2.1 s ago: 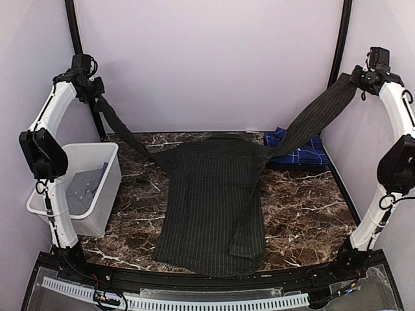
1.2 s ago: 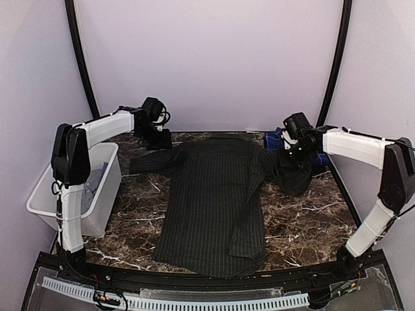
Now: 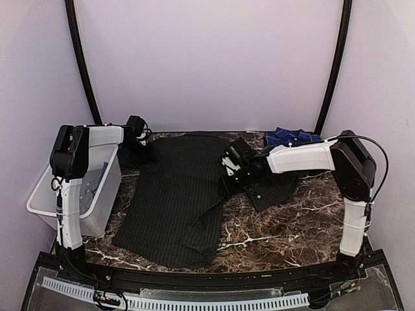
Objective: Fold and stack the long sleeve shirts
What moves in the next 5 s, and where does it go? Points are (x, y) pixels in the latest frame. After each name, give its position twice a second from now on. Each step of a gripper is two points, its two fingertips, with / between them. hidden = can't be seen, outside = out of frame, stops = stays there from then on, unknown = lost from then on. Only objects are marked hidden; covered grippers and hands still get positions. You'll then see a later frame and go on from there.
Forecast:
left gripper: (152, 161)/(154, 160) (153, 163)/(156, 161) (170, 173)/(175, 171) (187, 202)/(192, 200) (199, 224)/(204, 221) (213, 225)/(219, 223) (231, 230)/(239, 229) (225, 220)/(233, 219) (204, 222)/(210, 219) (192, 232)/(196, 230) (188, 239)/(191, 237)
right gripper: (219, 193)/(222, 195) (245, 191)/(249, 194) (241, 180)/(246, 183) (248, 171)/(252, 174) (252, 167)/(256, 169) (256, 165)/(260, 167) (269, 163)/(272, 166) (270, 178)/(273, 182) (268, 189)/(272, 193) (268, 196)/(272, 200) (268, 195)/(272, 199)

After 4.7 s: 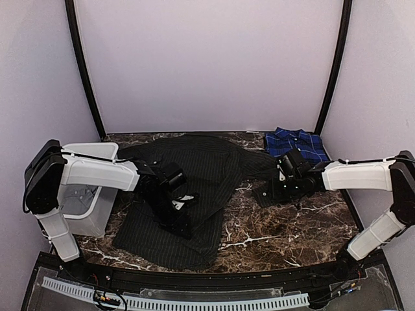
left gripper: (187, 238)/(191, 236) (189, 239)/(191, 238) (213, 232)/(216, 231) (231, 234)/(235, 233) (233, 227)/(237, 226) (228, 216)/(233, 214) (232, 225)/(236, 223) (240, 241)/(244, 239) (249, 253)/(253, 251) (253, 233)/(258, 232) (201, 167)/(204, 164)
right gripper: (268, 196)/(272, 200) (268, 195)/(272, 199) (268, 194)/(272, 198) (260, 197)/(263, 200) (263, 189)/(265, 192) (278, 153)/(280, 155) (294, 88)/(295, 92) (300, 69)/(300, 72) (295, 71)/(295, 74) (281, 85)/(281, 88) (218, 152)/(219, 154)

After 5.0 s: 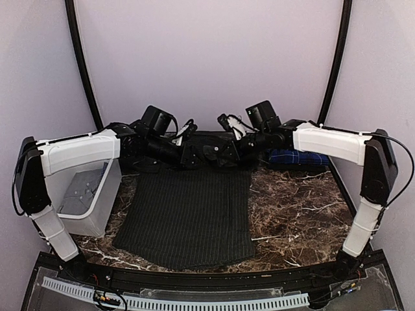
left gripper: (200, 166)/(203, 163) (202, 178)/(207, 175) (208, 199)/(213, 196) (218, 214)/(223, 211) (217, 213)/(223, 209) (214, 210)/(220, 206) (215, 211)/(222, 207) (215, 213)/(221, 208) (215, 213)/(220, 208) (214, 212)/(219, 208) (212, 208)/(214, 206)
right gripper: (217, 153)/(218, 155) (217, 170)/(221, 173) (235, 179)/(239, 184) (244, 182)/(248, 187) (247, 188)/(251, 193) (248, 193)/(253, 198) (249, 202)/(255, 208) (251, 206)/(256, 212) (250, 212)/(256, 218) (247, 226)/(252, 232) (246, 245)/(250, 249)

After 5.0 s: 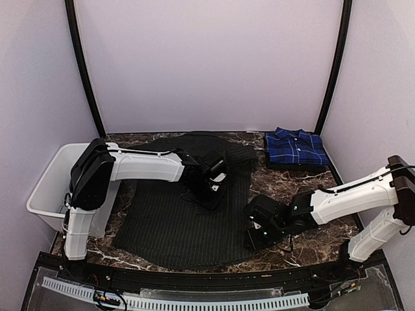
dark pinstriped long sleeve shirt: (185, 200) (190, 201) (194, 200) (197, 196) (194, 196) (193, 196) (192, 195) (186, 194) (180, 195) stops
left gripper: (211, 209)/(214, 207) (214, 185)/(216, 183) (212, 152)/(214, 149) (188, 98)/(188, 95) (170, 88)/(170, 86) (172, 87)/(172, 85) (171, 84)/(171, 81) (159, 83)/(159, 80) (145, 88)/(145, 86) (144, 82)/(144, 79) (144, 79)/(144, 76)
right gripper: (245, 245)/(249, 249) (256, 245)/(259, 248) (266, 244)/(268, 246) (269, 241)/(271, 243) (265, 242)/(267, 245) (266, 247)/(267, 249) (261, 244)/(263, 247) (238, 239)/(240, 242) (219, 245)/(221, 247) (215, 244)/(217, 246) (209, 245)/(211, 248)

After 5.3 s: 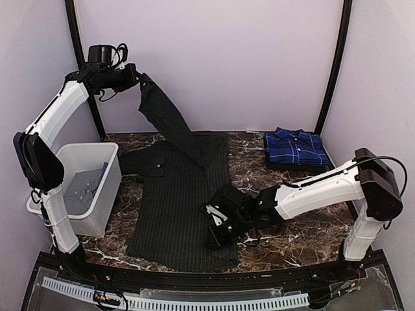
dark pinstriped long sleeve shirt: (177, 194) (177, 194) (177, 194) (177, 199) (179, 202) stops
left gripper: (144, 79)/(144, 76) (144, 79)/(144, 76) (143, 80)/(143, 77) (150, 107)/(151, 104) (169, 128)/(169, 125) (177, 134)/(178, 131) (187, 140)/(189, 138) (216, 186)/(218, 183) (217, 197)/(220, 195) (214, 203)/(219, 201) (208, 198)/(214, 196)
right gripper: (206, 246)/(208, 248) (202, 246)/(205, 248) (201, 247)/(204, 250) (197, 237)/(201, 241) (221, 222)/(225, 226) (225, 240)/(230, 244) (229, 254)/(233, 257) (239, 218)/(243, 223) (237, 214)/(241, 219) (232, 215)/(237, 219) (224, 210)/(228, 215)

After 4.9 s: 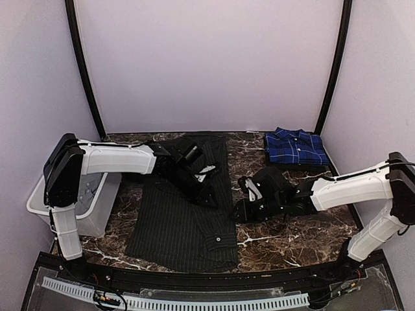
dark pinstriped long sleeve shirt: (180, 203) (180, 203) (180, 203) (192, 202) (206, 201) (209, 201) (210, 201) (212, 199) stops
left gripper: (211, 207)/(217, 205) (198, 166)/(204, 163) (201, 159)/(204, 157) (202, 151)/(205, 149) (197, 147)/(200, 145) (194, 154)/(198, 152) (190, 156)/(194, 155) (182, 158)/(187, 157) (181, 166)/(188, 164) (185, 169)/(193, 167) (185, 169)/(195, 167)
right gripper: (229, 216)/(233, 220) (206, 192)/(210, 196) (208, 194)/(211, 197) (221, 191)/(224, 194) (236, 189)/(239, 192) (222, 149)/(226, 153) (222, 148)/(226, 151) (224, 144)/(227, 148) (223, 132)/(226, 135) (227, 120)/(230, 124) (232, 117)/(235, 121)

